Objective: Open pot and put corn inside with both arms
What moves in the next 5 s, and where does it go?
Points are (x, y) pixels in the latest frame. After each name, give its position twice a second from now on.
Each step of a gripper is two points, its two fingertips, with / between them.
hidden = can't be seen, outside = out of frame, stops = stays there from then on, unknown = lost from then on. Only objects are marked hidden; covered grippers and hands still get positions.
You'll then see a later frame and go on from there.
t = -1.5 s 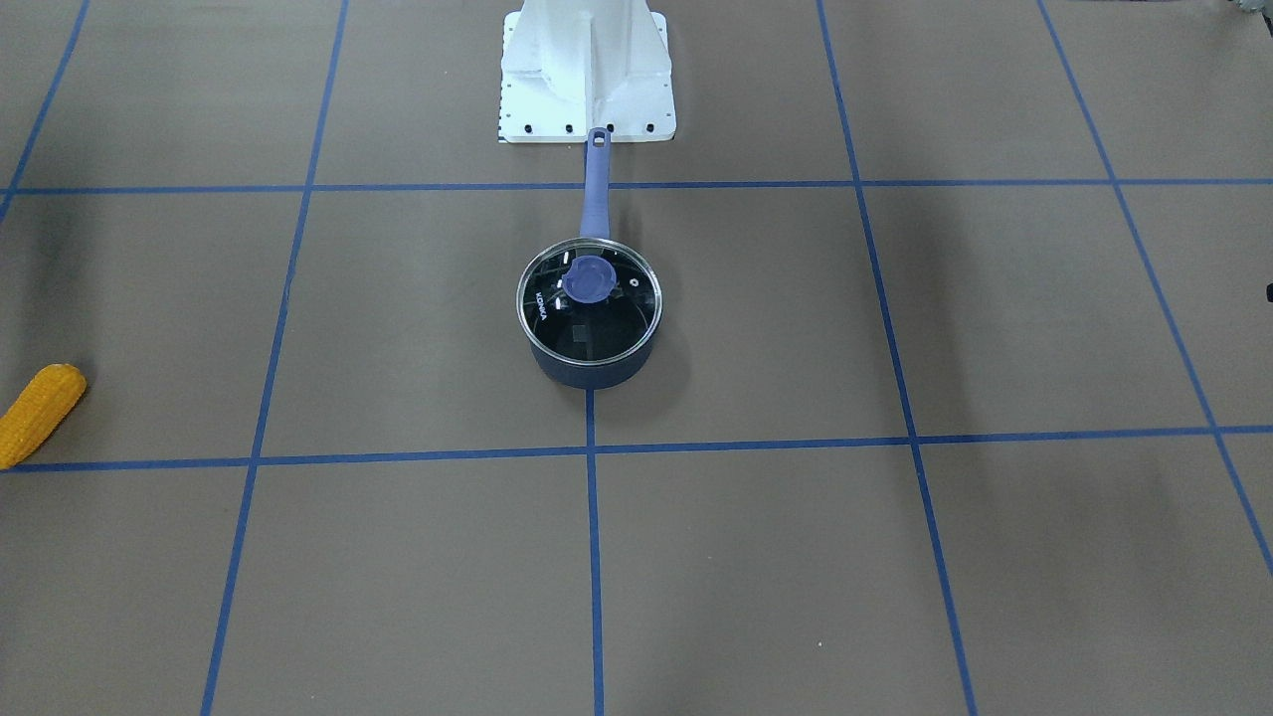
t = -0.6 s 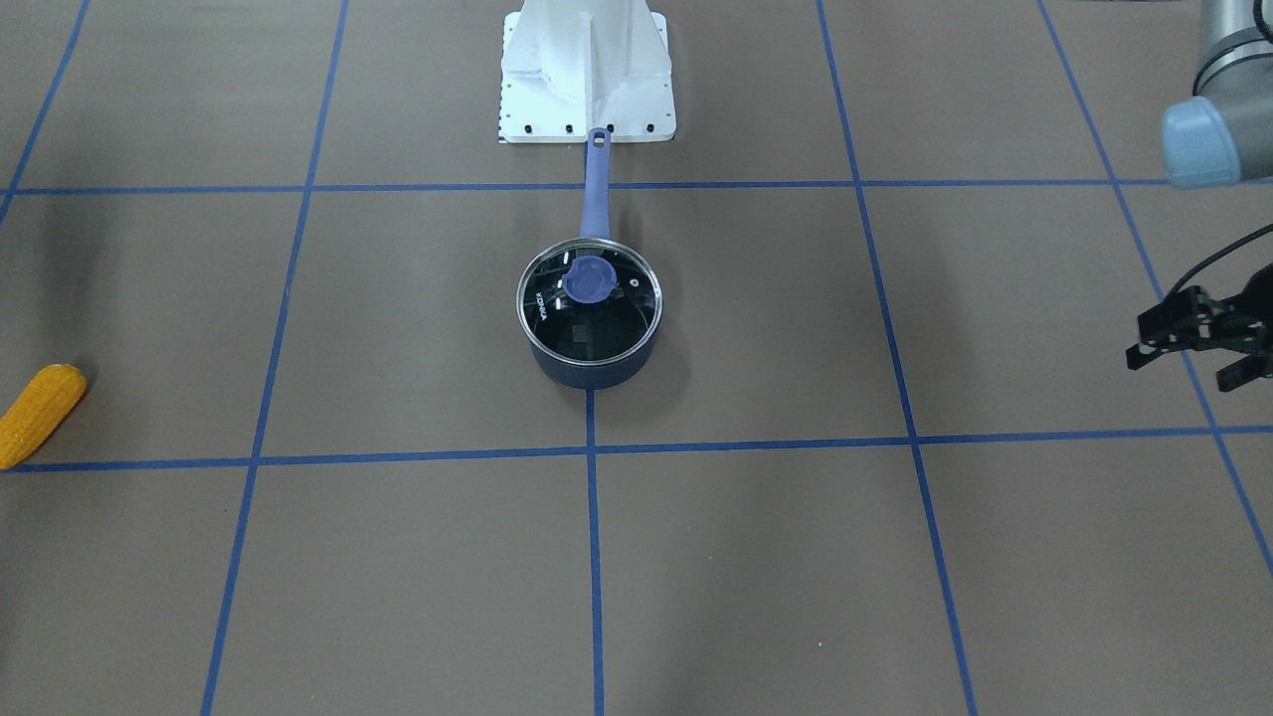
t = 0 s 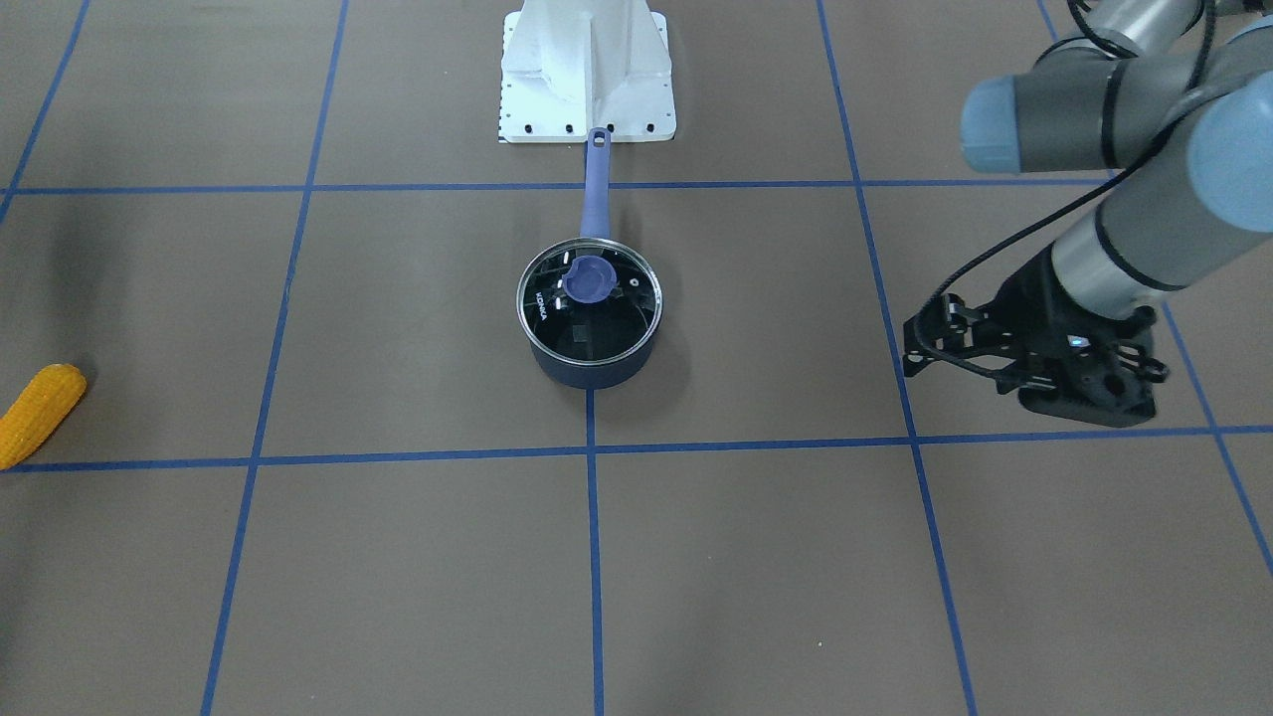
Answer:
robot's left gripper: (999, 386)/(913, 369) (803, 345)/(718, 333) (696, 318)/(612, 307) (643, 307)/(560, 297) (640, 305)/(557, 294) (641, 304)/(558, 292) (642, 304)/(560, 292) (644, 304)/(562, 293) (645, 304)/(562, 293) (647, 305)/(565, 293) (638, 296)/(559, 284)
robot's right gripper: outside outside outside (11, 389)/outside (33, 413)/outside (52, 412)/outside (68, 411)/outside (69, 411)/outside (65, 412)/(11, 411) (67, 420)/(35, 420) (84, 426)/(52, 427)

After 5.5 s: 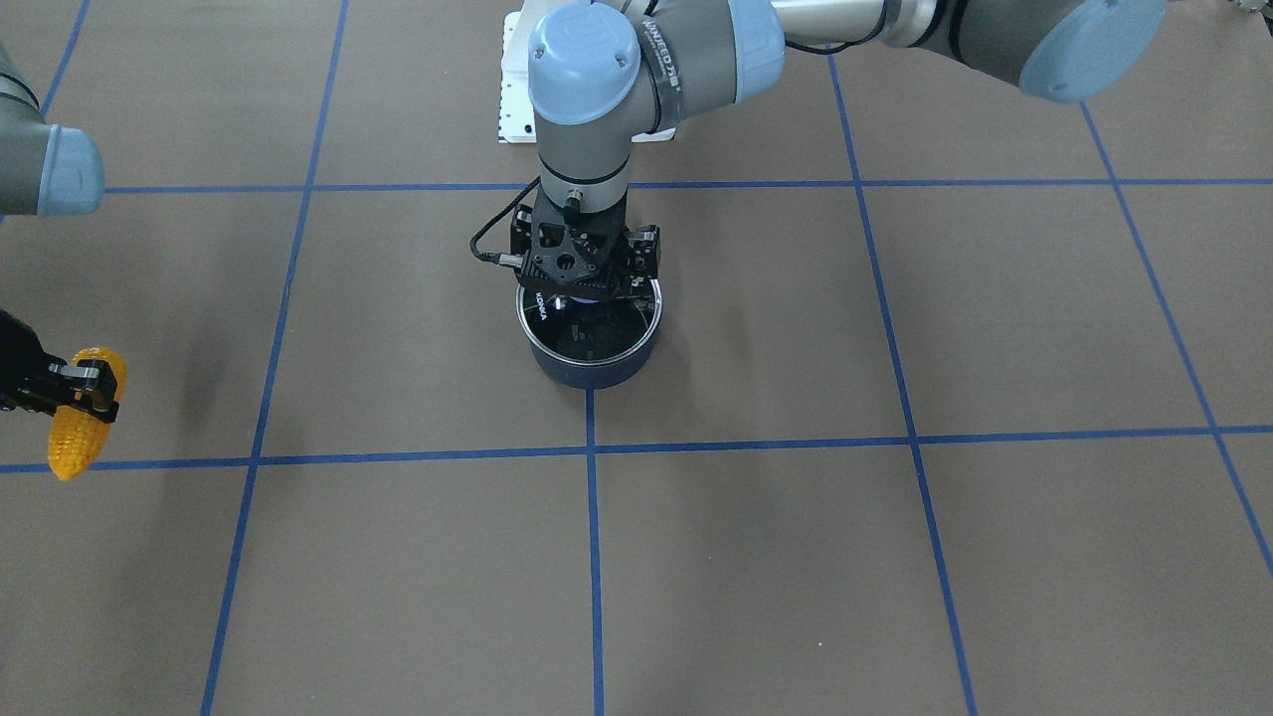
glass lid with blue knob: (589, 300) (589, 300) (589, 300) (603, 305) (663, 324) (724, 342) (787, 359) (861, 366) (935, 372) (978, 376) (976, 378)
yellow corn cob: (86, 414) (106, 407) (127, 401) (171, 388) (294, 353) (416, 319) (523, 292) (559, 303) (594, 314) (615, 320) (615, 320)
robot's left gripper: (626, 289)/(551, 276) (628, 288)/(555, 273) (627, 291)/(557, 275) (619, 294)/(558, 279) (626, 286)/(576, 273) (695, 305)/(642, 290) (832, 352)/(778, 332) (933, 375)/(879, 350) (995, 376)/(946, 352) (1020, 375)/(973, 355) (1017, 375)/(970, 355)
robot's right gripper: (118, 413)/(84, 414) (150, 403)/(114, 402) (172, 399)/(136, 399) (181, 395)/(146, 396) (257, 377)/(223, 377) (434, 329)/(402, 329) (553, 285)/(522, 287) (609, 300)/(580, 304) (635, 278)/(568, 292) (629, 267)/(554, 284) (619, 270)/(543, 287)

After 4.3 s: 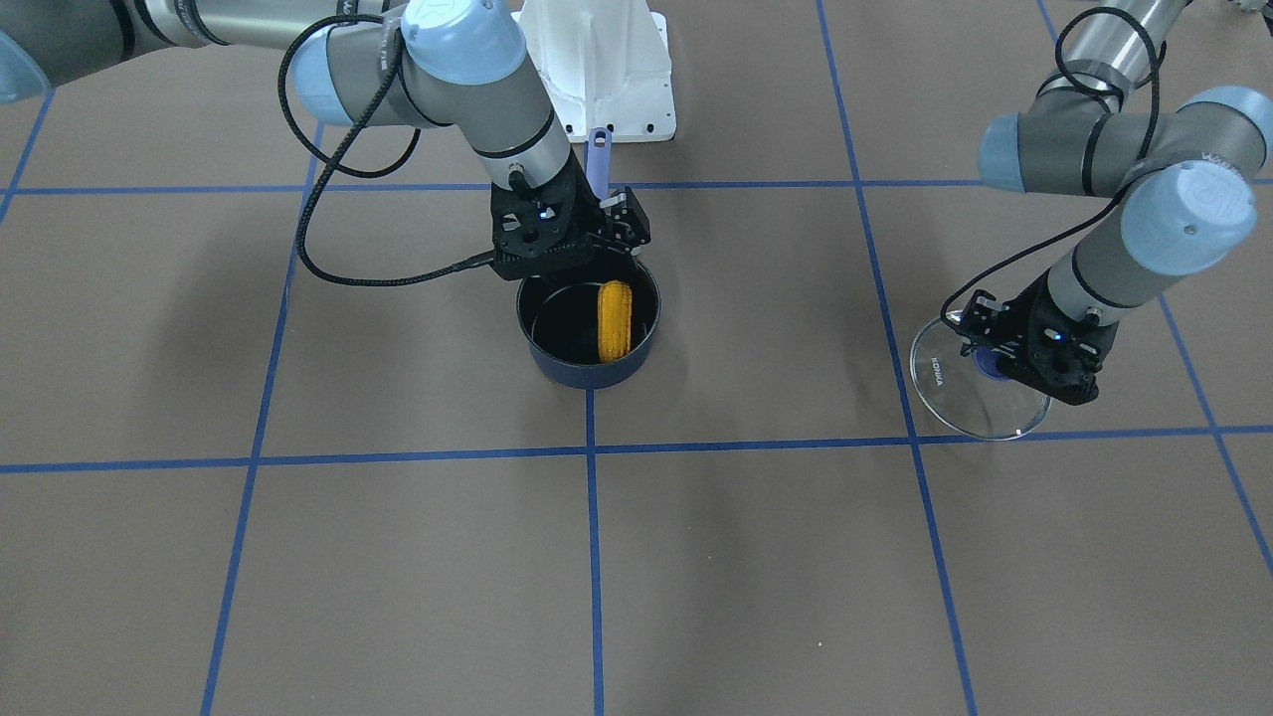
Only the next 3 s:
robot's left gripper: (1014, 373)/(966, 351) (1022, 376)/(975, 356) (1027, 376)/(968, 351) (1181, 393)/(1097, 369) outside/(1256, 338) outside outside
robot's right gripper: (635, 270)/(561, 286) (622, 268)/(546, 285) (611, 273)/(534, 291) (528, 325)/(447, 339) (336, 394)/(245, 400) (111, 376)/(9, 382) outside

